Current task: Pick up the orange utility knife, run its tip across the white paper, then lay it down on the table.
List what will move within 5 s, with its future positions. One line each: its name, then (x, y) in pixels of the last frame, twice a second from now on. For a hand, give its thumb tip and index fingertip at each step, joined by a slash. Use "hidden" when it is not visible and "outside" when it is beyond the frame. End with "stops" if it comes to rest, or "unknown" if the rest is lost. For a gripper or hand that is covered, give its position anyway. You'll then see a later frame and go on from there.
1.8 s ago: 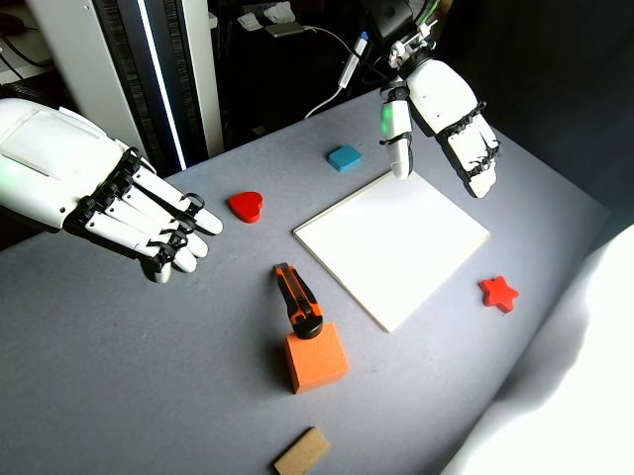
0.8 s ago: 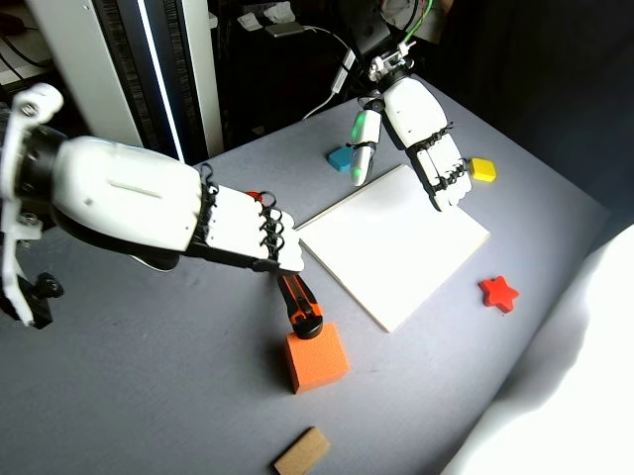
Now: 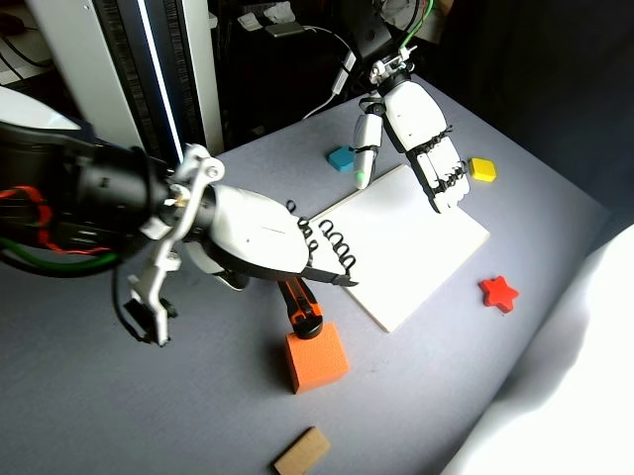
orange and black utility knife: (298, 300) (298, 300) (298, 300) (298, 300) (294, 298) (288, 282) (302, 259) (337, 248) (367, 236) (378, 220) (380, 211)
left robot hand: (239, 285)/(339, 237) (260, 298)/(353, 257) (278, 312)/(366, 276) (278, 316)/(360, 277) (280, 317)/(344, 285) (291, 310)/(323, 288) (315, 295)/(334, 269) (349, 279)/(369, 258) (378, 264)/(397, 245) (387, 247)/(403, 228) (388, 238)/(401, 219)
right robot hand: (361, 186)/(441, 211) (361, 187)/(441, 211) (363, 188)/(443, 212) (363, 189)/(443, 212) (363, 189)/(444, 212) (365, 189)/(445, 212) (378, 190)/(457, 211) (411, 193)/(488, 208) (439, 196)/(514, 204) (451, 195)/(523, 202) (459, 195)/(529, 199)

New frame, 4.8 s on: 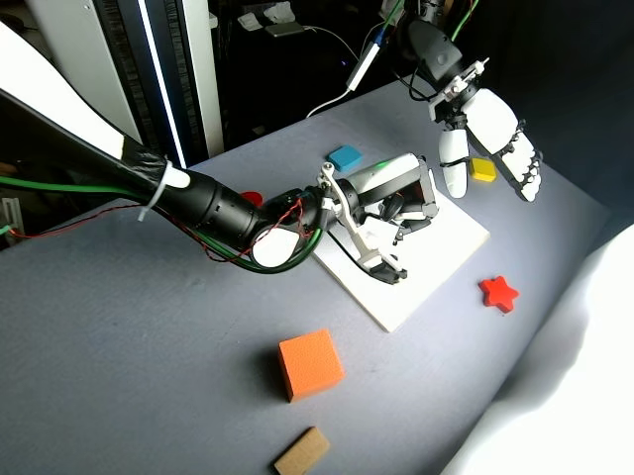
orange and black utility knife: (385, 210) (372, 213) (361, 218) (355, 228) (351, 237) (360, 235) (321, 255) (282, 275) (277, 272) stops
left robot hand: (392, 237)/(406, 218) (381, 238)/(394, 221) (371, 246)/(381, 226) (365, 256)/(375, 236) (356, 268)/(371, 248) (360, 260)/(379, 244) (322, 283)/(345, 262) (284, 305)/(310, 279) (271, 286)/(323, 271) (239, 277)/(300, 267) (194, 275)/(253, 266)
right robot hand: (458, 195)/(528, 200) (461, 195)/(531, 199) (461, 195)/(532, 198) (461, 195)/(532, 198) (461, 195)/(532, 198) (456, 196)/(529, 201) (410, 199)/(486, 218) (364, 203)/(444, 236) (356, 204)/(435, 239) (351, 202)/(421, 234) (347, 199)/(403, 224)

